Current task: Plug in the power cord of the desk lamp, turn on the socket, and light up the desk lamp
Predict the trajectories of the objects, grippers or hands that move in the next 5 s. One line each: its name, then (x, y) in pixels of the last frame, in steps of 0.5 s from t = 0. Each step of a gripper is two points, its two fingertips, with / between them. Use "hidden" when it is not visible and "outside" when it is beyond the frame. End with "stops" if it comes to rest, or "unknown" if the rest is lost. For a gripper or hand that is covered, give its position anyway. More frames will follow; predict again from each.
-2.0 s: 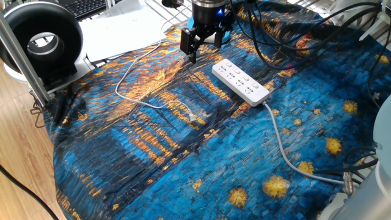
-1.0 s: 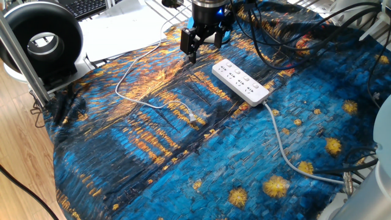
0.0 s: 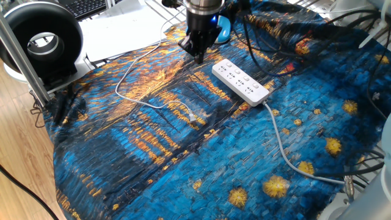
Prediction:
gripper: (198, 63)/(198, 63) (191, 78)/(192, 78) (195, 88)/(196, 88) (199, 81)/(200, 81) (202, 84)/(203, 84) (212, 89)/(212, 88) (219, 91)/(219, 91) (221, 88)/(221, 88) (220, 88)/(220, 88) (216, 91)/(217, 91) (195, 96)/(203, 91)

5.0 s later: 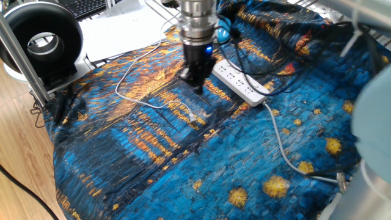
gripper: (195, 96)/(203, 91) (177, 100)/(187, 94) (178, 104)/(189, 98) (181, 109)/(191, 103) (185, 114)/(196, 108) (184, 117)/(195, 111) (184, 117)/(195, 112) (187, 117)/(197, 112) stops

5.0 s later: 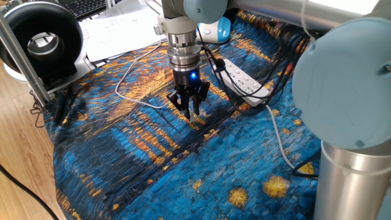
gripper: (188, 118)/(197, 114) (187, 117)/(196, 113) (186, 118)/(195, 114) (188, 118)/(197, 114) (187, 118)/(196, 114) (188, 118)/(194, 115) (187, 119)/(196, 114) (187, 118)/(196, 114) (187, 119)/(196, 115) (189, 120)/(193, 118) (189, 118)/(189, 118)

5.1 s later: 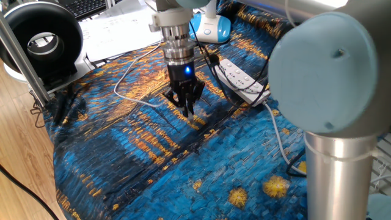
white power plug: (190, 115) (199, 91) (207, 68) (214, 57) (217, 50) (221, 48) (226, 49) (230, 52) (230, 52) (226, 52) (222, 55)
gripper: (189, 117)/(189, 116) (193, 87)/(193, 87) (202, 64)/(202, 64) (215, 55)/(215, 54) (214, 49)/(215, 49) (220, 46)/(220, 45) (223, 47)/(224, 47) (228, 49)/(228, 49) (228, 50)/(228, 50) (223, 48)/(223, 47) (219, 51)/(219, 50)

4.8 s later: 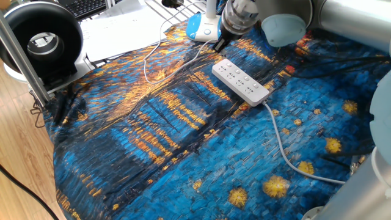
white power plug: (222, 53) (221, 57) (224, 61) (225, 62) (224, 60) (222, 58) (222, 61) stops
gripper: (220, 49)/(220, 49) (219, 54)/(219, 53) (222, 58)/(223, 58) (223, 59)/(223, 59) (223, 57)/(223, 56) (220, 55)/(221, 55) (220, 58)/(220, 57) stops

